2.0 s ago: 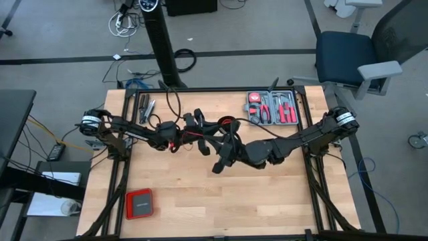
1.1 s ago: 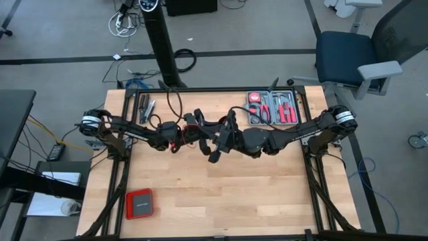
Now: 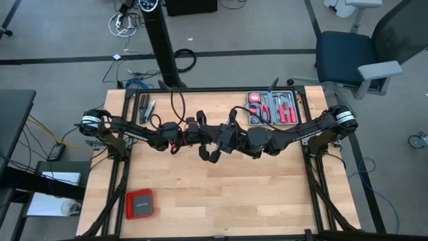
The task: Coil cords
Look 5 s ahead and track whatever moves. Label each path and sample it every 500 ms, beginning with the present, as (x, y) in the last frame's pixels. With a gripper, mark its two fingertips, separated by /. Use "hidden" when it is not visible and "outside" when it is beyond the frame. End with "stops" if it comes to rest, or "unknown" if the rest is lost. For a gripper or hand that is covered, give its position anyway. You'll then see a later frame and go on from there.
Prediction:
robot's right gripper: (201, 125)/(201, 125) (217, 120)/(217, 120) (236, 124)/(236, 124) (242, 130)/(242, 130) (239, 144)/(239, 143) (227, 141)/(227, 141) (228, 148)/(228, 144) (231, 155)/(231, 151) (233, 159)/(234, 156) (234, 159)/(235, 156) (224, 142)/(224, 137)

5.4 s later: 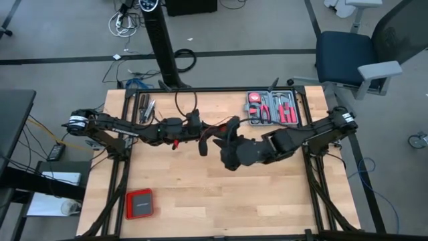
robot's right gripper: (214, 139)/(213, 134) (212, 135)/(210, 130) (212, 131)/(210, 126) (211, 126)/(210, 124) (215, 127)/(215, 127) (237, 117)/(237, 117) (247, 133)/(247, 133) (235, 149)/(235, 149) (218, 149)/(218, 149) (209, 155)/(209, 155) (212, 157)/(212, 157)

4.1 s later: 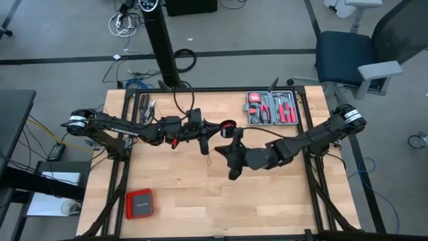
spool of red wire: (228, 129) (227, 126) (226, 123) stops
robot's left gripper: (223, 126)/(223, 126) (224, 127)/(224, 128) (222, 124)/(222, 124) (219, 118)/(219, 118) (219, 117)/(219, 117) (219, 118)/(220, 118) stops
robot's right gripper: (216, 149)/(216, 149) (209, 157)/(209, 157) (214, 156)/(214, 156) (224, 146)/(224, 146) (217, 149)/(217, 149) (209, 156)/(209, 156) (215, 153)/(215, 153) (216, 151)/(216, 151) (211, 144)/(211, 144) (210, 137)/(210, 137) (211, 137)/(211, 137)

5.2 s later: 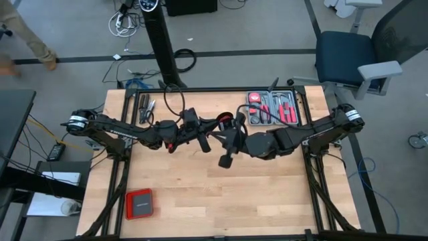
spool of red wire: (226, 121) (225, 119) (225, 120) (225, 123) (226, 124) (226, 126) (227, 133) (228, 139) stops
robot's left gripper: (221, 120)/(221, 120) (220, 118)/(220, 118) (219, 119)/(219, 119) (220, 121)/(220, 121) (221, 122)/(221, 123) (221, 123)/(221, 124) (223, 136)/(223, 136) stops
robot's right gripper: (211, 132)/(211, 132) (210, 134)/(210, 134) (218, 144)/(218, 144) (216, 144)/(217, 143) (225, 171)/(226, 162) (242, 151)/(245, 143) (249, 151)/(253, 144) (248, 152)/(249, 151) (244, 154)/(244, 153) (249, 157)/(249, 156) (248, 163)/(249, 160)

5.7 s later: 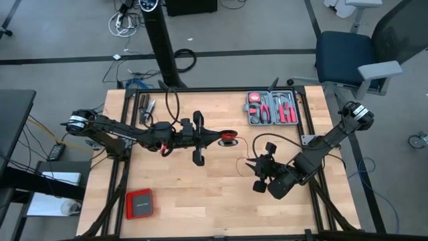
spool of red wire: (228, 138) (228, 138) (228, 136) (228, 130) (229, 132) (232, 140) (234, 142) (235, 137) (235, 132) (235, 126) (235, 126)
robot's left gripper: (223, 134)/(223, 135) (223, 134)/(223, 135) (223, 134)/(223, 135) (223, 131)/(223, 131) (220, 121)/(220, 121) (224, 125)/(224, 125) (230, 146)/(230, 146) (232, 153)/(232, 154) (233, 140)/(233, 140) (230, 123)/(230, 123) (230, 123)/(230, 123)
robot's right gripper: (246, 163)/(247, 160) (244, 162)/(245, 159) (244, 160)/(245, 157) (240, 158)/(241, 157) (234, 144)/(234, 144) (253, 161)/(254, 158) (254, 151)/(255, 147) (241, 144)/(242, 140) (242, 133)/(242, 130) (243, 123)/(243, 121) (240, 122)/(240, 120)

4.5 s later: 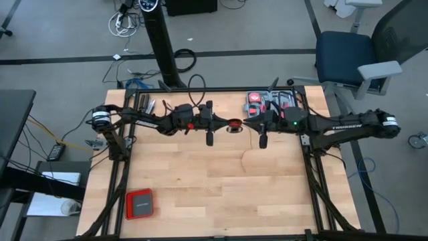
spool of red wire: (235, 126) (235, 126) (235, 129) (234, 129) (234, 130) (234, 129) (234, 126) (234, 118) (229, 110) (216, 110) (215, 112)
robot's right gripper: (243, 123)/(243, 121) (240, 122)/(240, 120) (238, 124)/(238, 122) (236, 125)/(236, 123) (233, 125)/(233, 125) (233, 124)/(233, 124) (234, 120)/(234, 120) (238, 110)/(238, 110) (232, 103)/(232, 103) (217, 103)/(217, 103) (217, 105)/(217, 105)

